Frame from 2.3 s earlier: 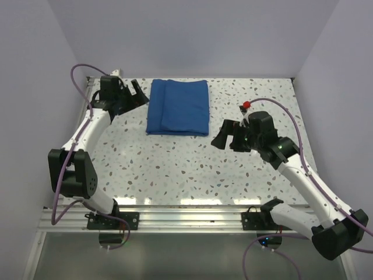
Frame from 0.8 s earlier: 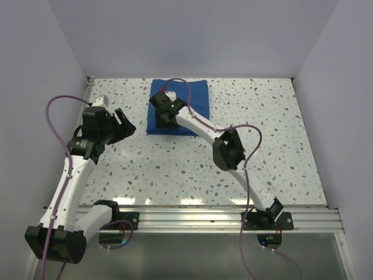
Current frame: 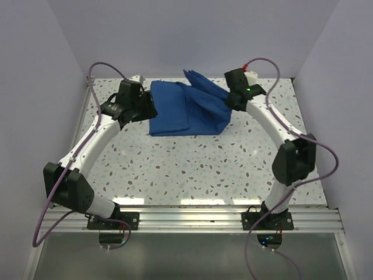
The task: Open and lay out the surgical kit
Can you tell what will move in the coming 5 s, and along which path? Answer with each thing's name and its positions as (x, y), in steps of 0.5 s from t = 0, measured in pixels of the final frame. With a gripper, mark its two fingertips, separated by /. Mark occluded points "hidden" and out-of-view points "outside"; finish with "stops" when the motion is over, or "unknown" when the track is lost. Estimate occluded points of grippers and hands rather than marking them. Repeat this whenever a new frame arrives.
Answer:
blue surgical drape: (190, 108) (204, 112) (205, 112) (194, 112) (184, 112) (184, 112) (184, 112) (184, 112) (184, 112) (181, 112) (181, 134)
robot's left gripper: (145, 116)/(156, 114) (187, 118)/(196, 119) (180, 127)/(182, 128) (144, 113)/(144, 113) (100, 148)/(118, 141) (101, 148)/(117, 141) (99, 150)/(115, 143) (98, 151)/(114, 144) (95, 150)/(112, 141) (95, 153)/(114, 144) (90, 160)/(108, 148)
robot's right gripper: (231, 106)/(231, 106) (257, 130)/(275, 138) (260, 129)/(279, 137) (254, 114)/(271, 123) (245, 96)/(260, 106) (245, 90)/(258, 99) (248, 93)/(258, 101) (254, 97)/(254, 98) (251, 93)/(252, 93) (218, 91)/(218, 91) (245, 150)/(245, 150)

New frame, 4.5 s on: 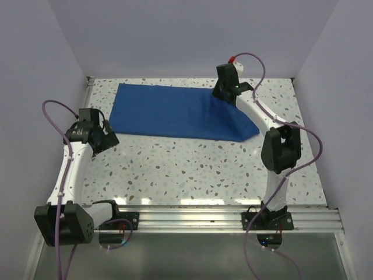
blue surgical drape: (181, 112) (182, 136) (182, 154) (182, 154) (182, 154) (182, 154) (182, 152) (186, 143) (188, 146) stops
steel instrument tray: hidden (182, 118) (182, 119) (182, 119) (182, 119) (182, 119) (181, 118) (177, 112) (180, 113) stops
long steel scalpel handle: hidden (169, 117) (169, 117) (169, 117) (169, 117) (169, 117) (168, 117) (161, 113) (164, 113) stops
steel tweezers: hidden (184, 119) (184, 120) (184, 120) (184, 120) (184, 120) (183, 119) (179, 112) (183, 113) stops
robot's left gripper: (96, 154)/(114, 144) (89, 160)/(107, 148) (85, 161)/(103, 148) (100, 150)/(116, 139) (106, 148)/(123, 140) (107, 148)/(123, 140) (105, 136)/(120, 129) (104, 134)/(119, 126) (106, 120)/(120, 113) (147, 102)/(158, 100) (157, 111)/(160, 111)
robot's right gripper: (217, 93)/(217, 93) (251, 154)/(252, 154) (256, 170)/(273, 182) (236, 159)/(258, 167) (244, 128)/(263, 136) (254, 127)/(269, 135) (253, 125)/(253, 125) (243, 102)/(243, 102) (250, 108)/(252, 110) (251, 116)/(264, 128) (253, 121)/(268, 134)

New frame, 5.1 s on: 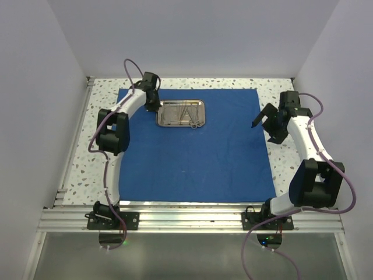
steel instrument tray: (181, 113) (174, 112) (144, 102) stops
long steel scalpel handle: (164, 113) (158, 112) (128, 103) (127, 105) (127, 105) (127, 105) (127, 105) (126, 105) (128, 107) (131, 114) (135, 151)
steel tweezers: (183, 113) (177, 112) (146, 102) stops
short steel scalpel handle: (174, 123) (167, 121) (139, 112) stops
robot's left gripper: (157, 111)/(157, 111) (150, 109)/(150, 109) (118, 99)/(118, 99) (110, 103)/(123, 99) (122, 95)/(128, 94) (124, 101)/(129, 100) (122, 101)/(127, 100) (126, 99)/(126, 99) (129, 102)/(129, 102) (129, 97)/(129, 97) (140, 143)/(140, 143)
robot's right gripper: (253, 127)/(268, 140) (254, 130)/(269, 142) (254, 132)/(269, 145) (254, 133)/(269, 145) (254, 136)/(270, 149) (254, 141)/(270, 154) (253, 143)/(270, 155) (253, 144)/(269, 156) (253, 143)/(269, 155) (254, 140)/(271, 152) (254, 144)/(271, 157)

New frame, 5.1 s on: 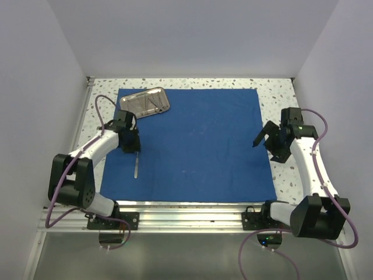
steel tweezers: (145, 104) (145, 104) (143, 105) (139, 106) (136, 107) (134, 107) (135, 107) (136, 106) (151, 120) (178, 145) (194, 166)
robot's left gripper: (135, 151)/(140, 150) (134, 111)/(144, 109) (135, 107)/(144, 104) (129, 104)/(137, 102) (125, 107)/(133, 104) (127, 102)/(131, 101) (134, 101)/(134, 101) (136, 102)/(136, 102) (135, 96)/(135, 96) (184, 139)/(184, 139) (188, 157)/(200, 156)
robot's right gripper: (254, 146)/(271, 158) (252, 149)/(269, 161) (249, 158)/(267, 169) (250, 159)/(268, 169) (250, 159)/(267, 169) (250, 159)/(268, 170) (251, 160)/(269, 170) (252, 159)/(270, 170) (257, 159)/(276, 171) (259, 168)/(279, 181) (254, 176)/(275, 186)

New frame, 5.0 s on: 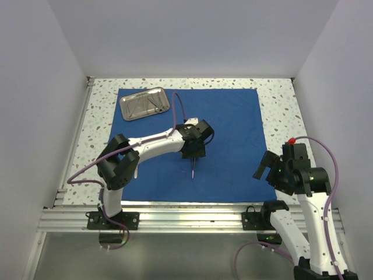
short steel scalpel handle: (139, 114) hidden (139, 114) (139, 114) (139, 114) (139, 114) (137, 116) (136, 116) (133, 114) (134, 114) (137, 130)
robot's left gripper: (189, 156)/(200, 155) (158, 116)/(172, 112) (144, 104)/(155, 103) (131, 98)/(141, 97) (130, 106)/(140, 105) (133, 105)/(135, 105) (133, 114)/(136, 113) (129, 119)/(137, 117) (132, 119)/(132, 119) (135, 107)/(135, 107) (143, 132)/(143, 132)
robot's right gripper: (254, 176)/(275, 186) (253, 175)/(274, 185) (253, 164)/(273, 174) (251, 160)/(271, 170) (250, 158)/(270, 168) (250, 158)/(269, 168) (249, 159)/(269, 169) (250, 160)/(270, 169) (250, 161)/(270, 170) (250, 161)/(270, 170) (250, 155)/(270, 165)

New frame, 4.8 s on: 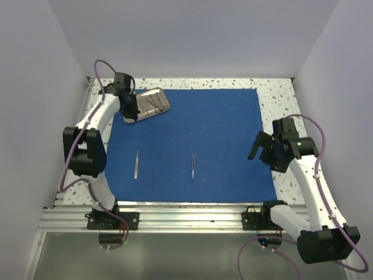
short steel scalpel handle: (136, 116) (139, 160) stops
robot's left gripper: (137, 118)/(137, 118) (140, 160)/(140, 160) (134, 152)/(145, 151) (131, 111)/(139, 110) (125, 104)/(132, 103) (125, 112)/(132, 110) (125, 111)/(132, 110) (129, 115)/(133, 114) (133, 118)/(135, 118) (134, 119)/(134, 119) (136, 120)/(136, 120)

